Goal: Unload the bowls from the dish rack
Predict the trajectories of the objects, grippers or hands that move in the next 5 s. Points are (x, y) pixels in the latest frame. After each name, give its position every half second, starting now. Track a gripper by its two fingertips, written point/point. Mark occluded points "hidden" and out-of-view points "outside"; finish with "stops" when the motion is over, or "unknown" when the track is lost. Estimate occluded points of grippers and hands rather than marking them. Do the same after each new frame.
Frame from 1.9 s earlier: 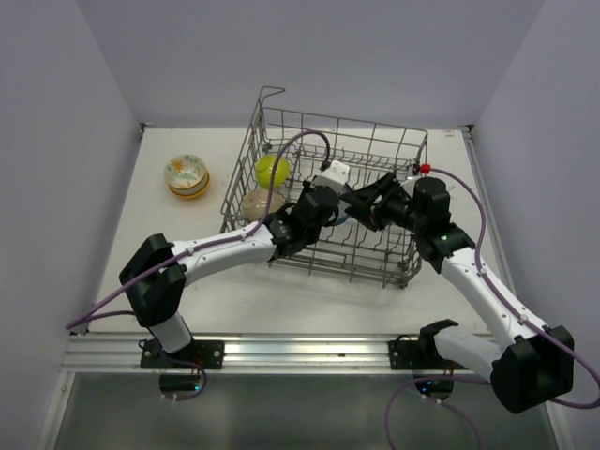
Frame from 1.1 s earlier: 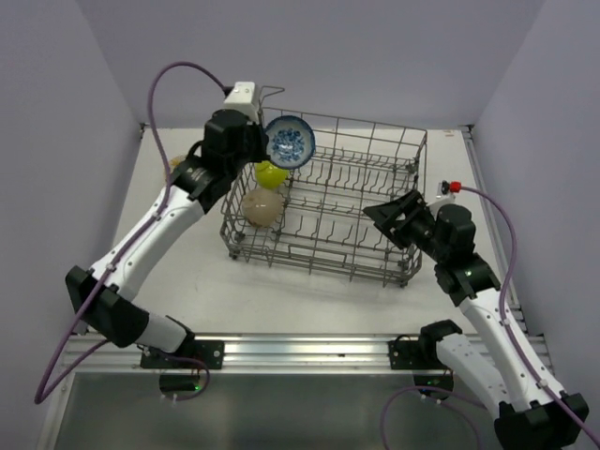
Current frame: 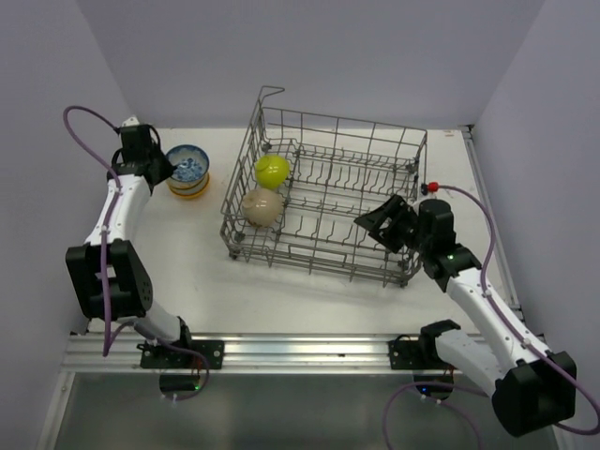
beige bowl: (262, 207) (262, 207) (262, 207) (262, 207) (269, 209) (287, 215) stops
lime green bowl: (272, 172) (272, 172) (272, 172) (272, 172) (277, 173) (291, 178) stops
wire dish rack: (327, 197) (327, 197) (327, 197) (328, 197) (335, 197) (354, 199) stops
robot's left gripper: (168, 171)/(168, 171) (166, 174)/(167, 174) (161, 180)/(174, 169) (156, 163)/(174, 150) (220, 168)/(242, 164) (240, 177)/(263, 177) (231, 174)/(262, 177) stops
robot's right gripper: (356, 220)/(370, 232) (352, 220)/(366, 231) (351, 221)/(365, 232) (360, 216)/(379, 226) (379, 212)/(402, 222) (378, 179)/(398, 189) (316, 191)/(340, 197) (293, 206)/(318, 210) (286, 206)/(310, 211) (280, 212)/(304, 218) (280, 213)/(299, 218)

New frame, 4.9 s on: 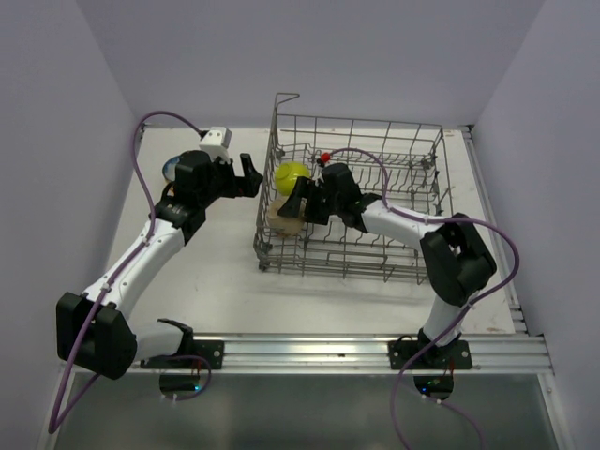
beige bowl: (286, 216) (284, 213) (283, 212) (297, 200) (335, 188) (344, 186) (349, 188) (344, 204) (344, 208) (320, 192) (280, 161)
robot's left gripper: (231, 174)/(262, 177) (230, 172)/(261, 176) (230, 172)/(261, 176) (220, 170)/(253, 173) (237, 162)/(270, 175) (308, 187)/(336, 215) (310, 189)/(342, 210) (327, 198)/(339, 204) (322, 192)/(331, 195) (299, 185)/(299, 185) (259, 151)/(260, 151)
robot's right gripper: (280, 213)/(299, 218) (278, 209)/(294, 214) (276, 210)/(277, 210) (285, 192)/(286, 193) (326, 178)/(327, 178) (337, 172)/(338, 173) (343, 172)/(344, 174) (343, 184)/(343, 186) (344, 183)/(345, 188) (359, 184)/(361, 200) (380, 196)/(385, 215)

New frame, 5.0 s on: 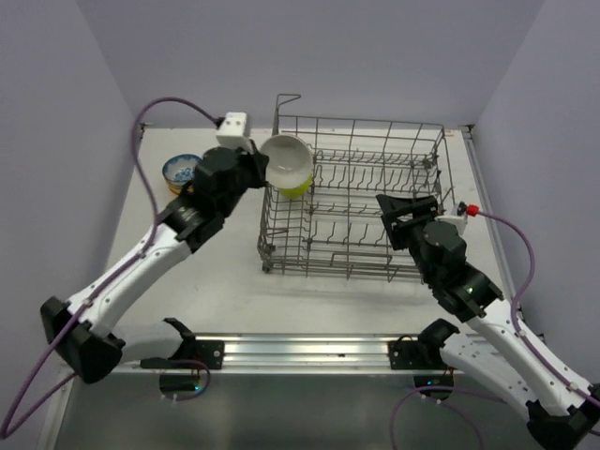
beige bowl: (286, 161) (217, 165) (210, 206) (203, 223) stops
robot's left gripper: (266, 156)/(266, 156) (193, 176)/(194, 176) (194, 238)/(194, 237) (190, 231)/(190, 230) (185, 233)/(189, 230) (166, 225)/(182, 214) (183, 165)/(215, 157) (247, 176)/(275, 185) (253, 183)/(281, 194) stops
robot's right gripper: (379, 195)/(384, 214) (367, 205)/(383, 219) (375, 201)/(396, 213) (382, 204)/(405, 215) (377, 210)/(401, 221) (376, 211)/(401, 222) (334, 188)/(357, 196) (301, 180)/(322, 190) (293, 180)/(310, 192) (288, 169)/(296, 178) (289, 165)/(289, 166)

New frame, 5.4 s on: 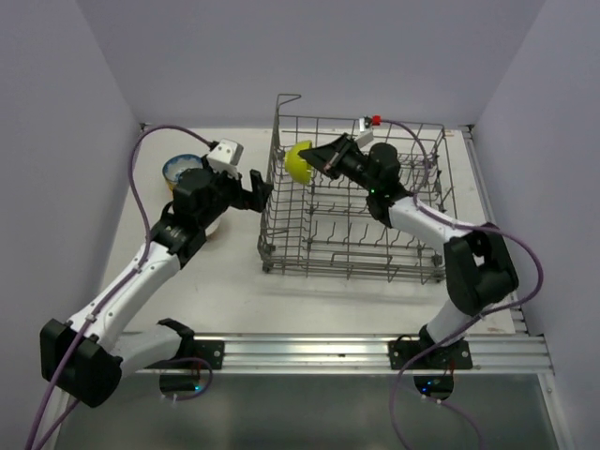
lime green bowl: (299, 161) (323, 177) (345, 189) (352, 198) (352, 208) (352, 212) (327, 194) (285, 170) (205, 170) (197, 204) (200, 217)
robot's left gripper: (241, 174)/(272, 184) (294, 184)/(327, 205) (305, 202)/(340, 217) (319, 205)/(350, 219) (328, 206)/(361, 219) (336, 207)/(343, 210) (323, 198)/(325, 198) (269, 167)/(271, 167) (173, 167)/(175, 166) (188, 219)/(190, 218) (182, 226)/(193, 220)
robot's right gripper: (300, 153)/(300, 153) (326, 154)/(326, 155) (342, 176)/(342, 177) (356, 185)/(357, 185) (350, 194)/(350, 194) (350, 196)/(350, 196) (347, 193)/(350, 202) (371, 198)/(376, 213) (364, 206)/(375, 221) (358, 212)/(372, 225) (358, 213)/(373, 227)

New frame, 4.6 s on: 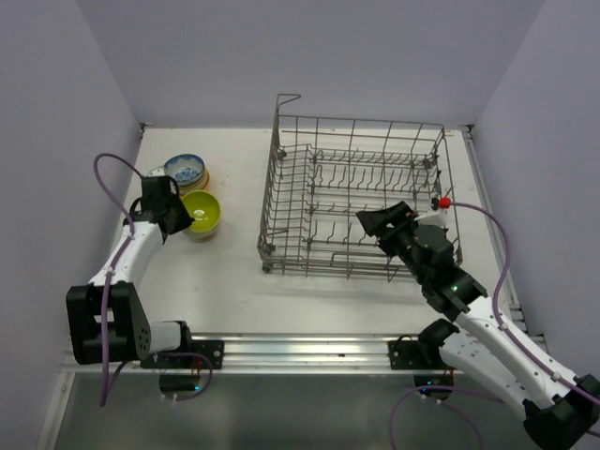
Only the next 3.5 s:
robot's left gripper: (186, 222)/(188, 221) (179, 228)/(196, 219) (173, 218)/(187, 211) (181, 218)/(181, 218) (181, 220)/(181, 220) (178, 225)/(184, 222) (166, 201)/(194, 190) (209, 160)/(243, 165)
robot's right gripper: (359, 213)/(373, 226) (358, 214)/(372, 227) (356, 214)/(371, 228) (357, 217)/(371, 230) (358, 219)/(372, 232) (359, 220)/(374, 233) (356, 220)/(374, 233) (358, 180)/(394, 178)

